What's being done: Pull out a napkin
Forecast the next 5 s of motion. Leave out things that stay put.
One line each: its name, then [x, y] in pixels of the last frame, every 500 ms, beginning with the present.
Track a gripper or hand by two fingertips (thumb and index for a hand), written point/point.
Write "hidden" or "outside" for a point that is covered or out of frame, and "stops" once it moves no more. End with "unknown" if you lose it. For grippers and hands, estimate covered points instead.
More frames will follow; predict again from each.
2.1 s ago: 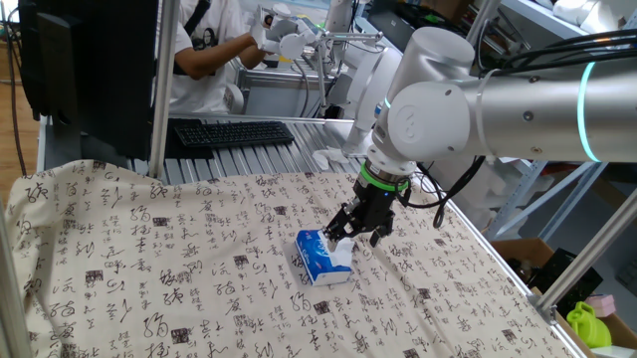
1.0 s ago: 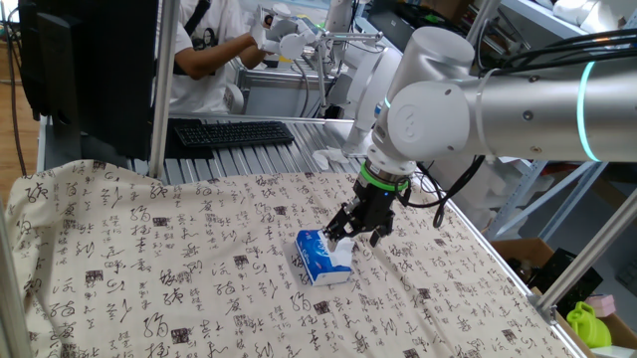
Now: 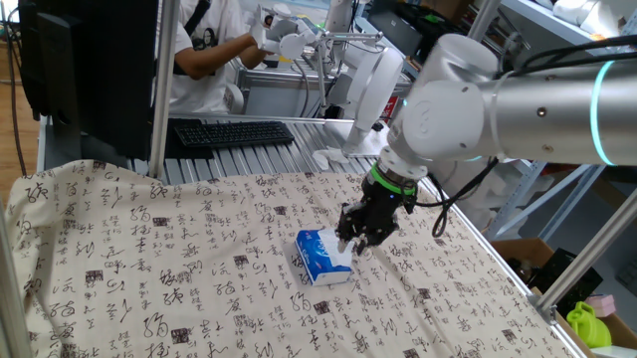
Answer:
human hand on the left: [262, 34]/[268, 39] [262, 34]/[268, 39] [261, 35]/[267, 40] [260, 35]/[266, 40] [260, 37]/[266, 42] [261, 38]/[267, 43] [262, 40]/[268, 45] [264, 43]/[269, 48] [264, 46]/[270, 51] stops
human hand on the right: [266, 47]/[273, 52] [266, 47]/[273, 52] [265, 47]/[272, 52] [264, 48]/[271, 53] [264, 49]/[271, 54] [265, 51]/[272, 55] [267, 52]/[274, 57] [272, 54]/[279, 59] [273, 56]/[281, 60] stops
gripper: [338, 251]/[358, 255] [347, 253]/[348, 253] [347, 253]/[347, 253] [344, 250]/[344, 250] [340, 244]/[340, 244] [341, 240]/[341, 240] [343, 237]/[343, 237] stops

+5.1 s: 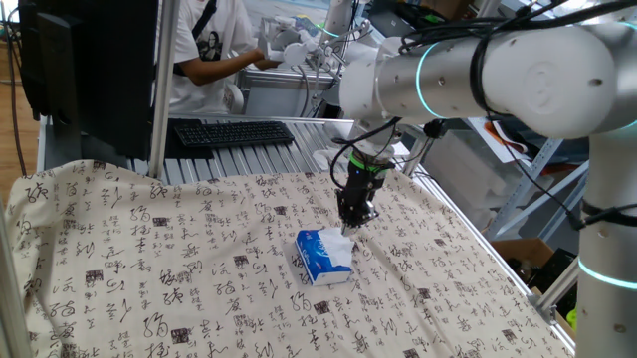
human hand on the left: [264, 51]/[269, 56] [264, 51]/[269, 56] [263, 51]/[268, 56] [262, 53]/[267, 59] [261, 55]/[266, 61] [260, 57]/[265, 63] stops
human hand on the right: [274, 60]/[281, 63] [274, 60]/[281, 63] [273, 60]/[280, 63] [271, 62]/[279, 65] [268, 63]/[276, 66] [265, 65]/[272, 68] stops
gripper: [345, 235]/[345, 235] [343, 235]/[347, 239] [339, 229]/[350, 242] [336, 229]/[349, 244] [336, 232]/[349, 247] [334, 233]/[347, 249] [335, 238]/[348, 253] [334, 239]/[348, 255] [334, 244]/[345, 258] [336, 249]/[342, 255] [339, 251]/[339, 252]

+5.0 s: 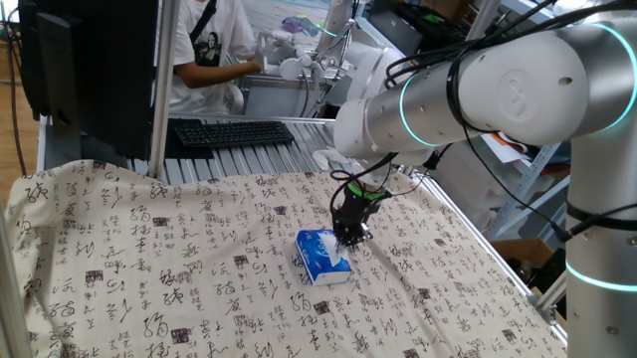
white paper napkin: [331, 248] [334, 247] [337, 245] [338, 242] [338, 238] [339, 234] [337, 235] [330, 240] [315, 250] [302, 259] [291, 267]
human hand on the left: [259, 62]/[264, 68] [261, 56]/[266, 61] [264, 47]/[270, 52] [265, 40]/[271, 44] [266, 34]/[273, 39] [267, 28]/[274, 33] [265, 26]/[272, 31] [257, 27]/[264, 32] [244, 31]/[251, 36] [235, 38]/[241, 43] [228, 46]/[234, 51]
human hand on the right: [262, 67]/[269, 71] [267, 63]/[274, 67] [274, 57]/[281, 61] [277, 50]/[285, 54] [279, 45]/[287, 48] [281, 39]/[290, 42] [280, 38]/[289, 41] [276, 39]/[285, 43] [268, 45]/[276, 49] [260, 52]/[268, 57] [251, 58]/[258, 64]
gripper: [339, 251]/[339, 252] [342, 244]/[342, 244] [347, 237]/[347, 237] [349, 227]/[349, 227] [354, 220]/[354, 220] [358, 214]/[358, 214] [356, 215]/[356, 215] [346, 222]/[346, 222] [330, 230]/[330, 230] [314, 244]/[314, 244] [304, 254]/[304, 254]

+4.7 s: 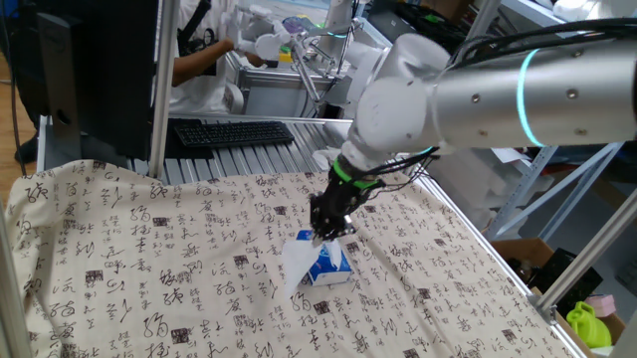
white paper napkin: [298, 263] [287, 271] [277, 278] [272, 280] [272, 280] [273, 281] stops
human hand on the left: [232, 41]/[238, 46] [225, 49]/[231, 54] [221, 57]/[227, 62] [219, 61]/[225, 66] [219, 60]/[225, 65] [219, 58]/[225, 63] [222, 50]/[228, 55] [228, 44]/[234, 49] [236, 40]/[242, 45] [246, 39]/[252, 44] [254, 39]/[260, 44]
human hand on the right: [257, 55]/[265, 61] [247, 60]/[254, 66] [240, 66]/[247, 71] [237, 71]/[244, 76] [237, 71]/[244, 76] [238, 68]/[245, 73] [245, 62]/[252, 67] [255, 58]/[263, 63] [262, 55]/[270, 60] [269, 53]/[277, 58] [274, 52]/[282, 56]
gripper: [310, 250]/[310, 250] [300, 257]/[300, 257] [293, 267]/[293, 267] [290, 272]/[290, 272] [290, 268]/[291, 270] [286, 259]/[293, 274] [288, 241]/[303, 273] [298, 234]/[313, 260] [311, 231]/[324, 251] [326, 235]/[330, 240] [338, 235]/[338, 235]

